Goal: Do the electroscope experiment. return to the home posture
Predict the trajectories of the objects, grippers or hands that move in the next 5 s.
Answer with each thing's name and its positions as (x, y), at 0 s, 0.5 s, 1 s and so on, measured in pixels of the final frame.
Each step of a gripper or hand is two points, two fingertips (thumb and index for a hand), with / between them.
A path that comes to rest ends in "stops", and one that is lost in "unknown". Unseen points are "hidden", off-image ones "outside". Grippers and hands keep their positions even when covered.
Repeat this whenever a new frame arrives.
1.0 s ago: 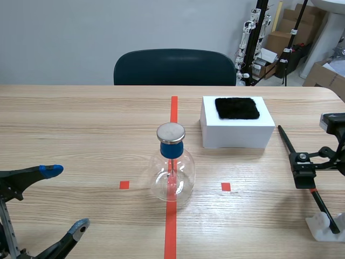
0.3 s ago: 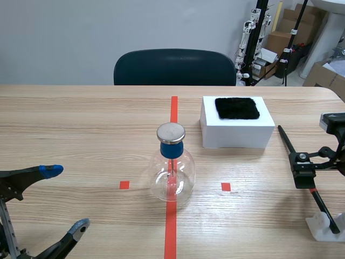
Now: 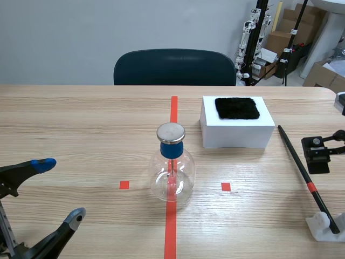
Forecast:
human hand: outside outside (71, 64)/(75, 62) (97, 51)/(100, 51) (52, 62)/(57, 63) (5, 60)/(11, 63) outside outside outside outside outside
robot's left gripper: (55, 168)/(81, 211) (58, 178)/(88, 227) (58, 187)/(105, 229) (54, 171)/(110, 219) (48, 179)/(109, 231) (47, 178)/(108, 229) (46, 163)/(105, 223) (28, 151)/(86, 205) stops
robot's right gripper: (310, 165)/outside (307, 137)/outside (295, 130)/outside (249, 158)/(295, 110) (245, 180)/(291, 130) (255, 192)/(305, 146) (261, 186)/(313, 143) (261, 186)/(313, 143) (261, 189)/(312, 147) stops

